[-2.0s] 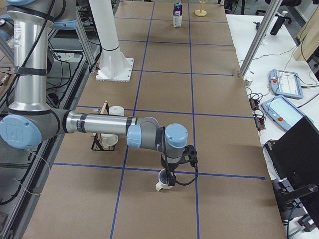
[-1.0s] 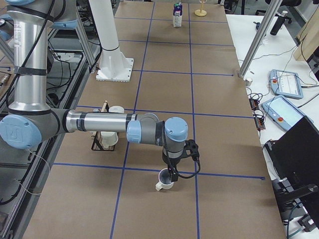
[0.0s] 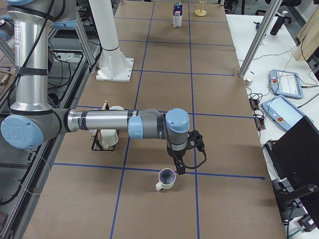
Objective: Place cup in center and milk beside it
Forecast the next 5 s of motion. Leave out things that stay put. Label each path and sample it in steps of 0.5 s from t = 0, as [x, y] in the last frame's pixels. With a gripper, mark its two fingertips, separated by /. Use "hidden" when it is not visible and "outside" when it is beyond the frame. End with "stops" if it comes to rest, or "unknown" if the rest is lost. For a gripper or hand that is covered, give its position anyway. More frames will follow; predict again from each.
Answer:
white mug with dark interior: [166, 180] [166, 180] [166, 180] [166, 180] [173, 161] [183, 136] [194, 110] [192, 90] [185, 73] [172, 65] [171, 66]
robot's right gripper: [172, 160]/[178, 177] [169, 176]/[173, 194] [167, 177]/[171, 192] [165, 181]/[168, 191] [170, 180]/[171, 181] [189, 160]/[190, 160] [200, 118]/[200, 119] [196, 86]/[196, 87] [183, 72]/[183, 72] [172, 65]/[172, 66] [169, 66]/[169, 66]

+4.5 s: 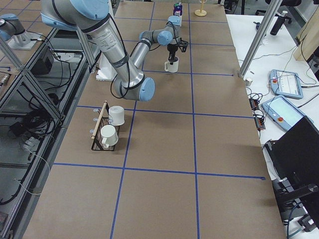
robot's left gripper: outside outside outside outside outside outside outside/[176, 2] [174, 3]/[174, 6] [176, 4]/[175, 8] [177, 6]/[176, 10] [177, 9]/[177, 11]
robot's right gripper: [172, 65]/[172, 66] [169, 66]/[169, 66] [173, 63]/[172, 66] [190, 59]/[189, 67] [203, 81]/[205, 91] [202, 116]/[207, 129] [182, 146]/[185, 161] [180, 148]/[183, 164] stops

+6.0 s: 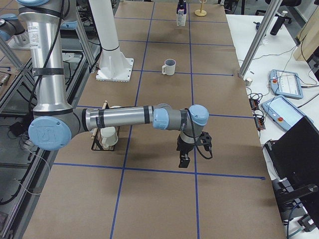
blue and white milk carton: [181, 14] [179, 29] [177, 43] [174, 51] [173, 53] stops
robot's left gripper: [181, 7]/[181, 9] [185, 18]/[185, 20] [178, 37]/[179, 40] [175, 44]/[175, 46] [173, 46]/[173, 49] [173, 45]/[173, 49] [176, 35]/[176, 41] [186, 17]/[184, 23] [189, 4]/[186, 10] outside outside/[180, 3]
robot's right gripper: [178, 152]/[181, 167] [177, 153]/[179, 169] [176, 154]/[178, 170] [176, 154]/[178, 170] [176, 154]/[178, 170] [176, 154]/[178, 169] [176, 153]/[178, 169] [176, 153]/[178, 169] [177, 152]/[179, 168] [178, 152]/[181, 169] [174, 157]/[176, 174]

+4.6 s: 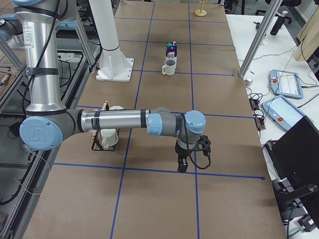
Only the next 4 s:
robot's left gripper: outside outside/[179, 3] outside/[176, 1] stops
robot's right gripper: [178, 153]/[180, 170] [173, 158]/[175, 176] [173, 159]/[174, 177] [172, 160]/[173, 177] [170, 161]/[170, 179] [168, 162]/[169, 179] [169, 160]/[170, 177] [170, 159]/[170, 176] [172, 159]/[171, 176]

